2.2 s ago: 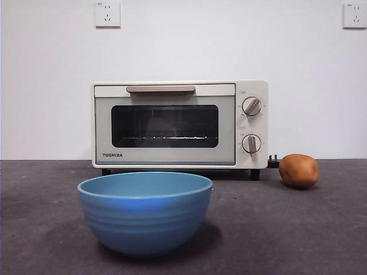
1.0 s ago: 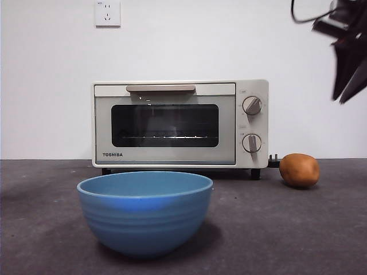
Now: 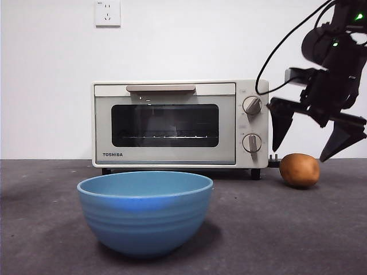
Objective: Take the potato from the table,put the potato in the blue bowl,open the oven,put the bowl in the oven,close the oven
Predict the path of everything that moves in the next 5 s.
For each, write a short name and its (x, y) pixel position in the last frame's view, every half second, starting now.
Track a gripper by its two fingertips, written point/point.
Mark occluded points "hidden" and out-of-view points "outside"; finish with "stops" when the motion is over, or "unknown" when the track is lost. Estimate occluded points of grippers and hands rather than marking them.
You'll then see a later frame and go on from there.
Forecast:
brown potato: (299, 171) (299, 171) (311, 133) (328, 66) (246, 41) (163, 109) (151, 188) (149, 204) stops
left gripper: outside outside outside outside outside outside outside outside (71, 36)/(74, 34) (132, 62)/(135, 59) (153, 84)/(155, 82)
right gripper: (274, 151)/(321, 161) (280, 168)/(319, 173) (294, 135)/(331, 140) (309, 67)/(354, 73) (224, 39)/(281, 52) (139, 115)/(201, 119) (117, 184)/(191, 183) (104, 88)/(189, 118) (103, 0)/(188, 50) outside outside

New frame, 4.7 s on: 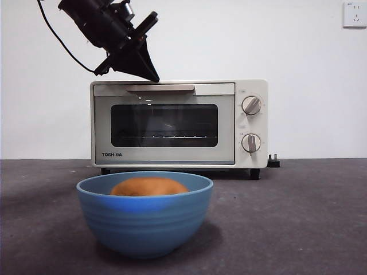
oven door with glass window: (165, 124) (165, 124) (165, 125) (162, 126) (159, 136) (155, 163) (155, 168) stops
left gripper: (157, 82)/(159, 80) (150, 85)/(153, 84) (159, 87)/(161, 85) (159, 95)/(162, 92) (154, 119)/(158, 117) (119, 177)/(125, 175) (107, 149)/(111, 147) outside outside outside outside
right gripper: outside outside outside outside outside outside outside (275, 14)/(281, 17) (245, 99)/(252, 102) (204, 159)/(235, 172) (200, 197)/(221, 206)

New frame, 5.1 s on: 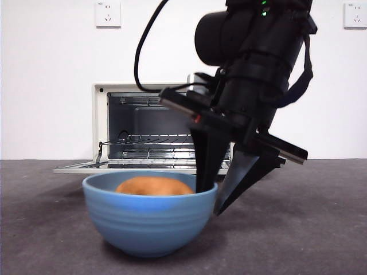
brown potato: (155, 203) (146, 133) (168, 92) (171, 103) (190, 110) (189, 118) (188, 122) stops
blue bowl: (150, 213) (142, 142) (166, 97) (170, 108) (188, 115) (188, 122) (189, 126) stops
right gripper: (202, 207)/(217, 214) (189, 142)/(194, 146) (199, 104)/(201, 107) (197, 114)/(199, 116) (211, 120)/(214, 122) (210, 125)/(214, 128) (206, 121)/(215, 127) (205, 97)/(219, 105) (217, 36)/(238, 44) outside outside

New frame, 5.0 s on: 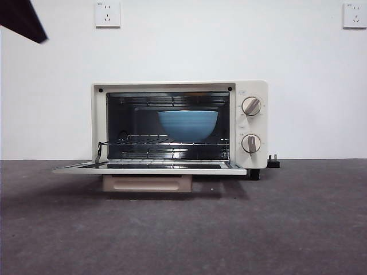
blue bowl: (189, 126) (189, 126) (189, 126) (189, 124) (190, 118) (190, 118) (190, 122) stops
oven door with glass window: (155, 168) (155, 168) (155, 168) (155, 164) (157, 145) (162, 126) (165, 124) stops
left gripper: (41, 43)/(47, 39) (46, 120)/(50, 116) (52, 187)/(56, 183) (62, 179)/(65, 176) (71, 143)/(73, 141) (92, 99)/(94, 97) (90, 84)/(92, 82) outside outside outside outside

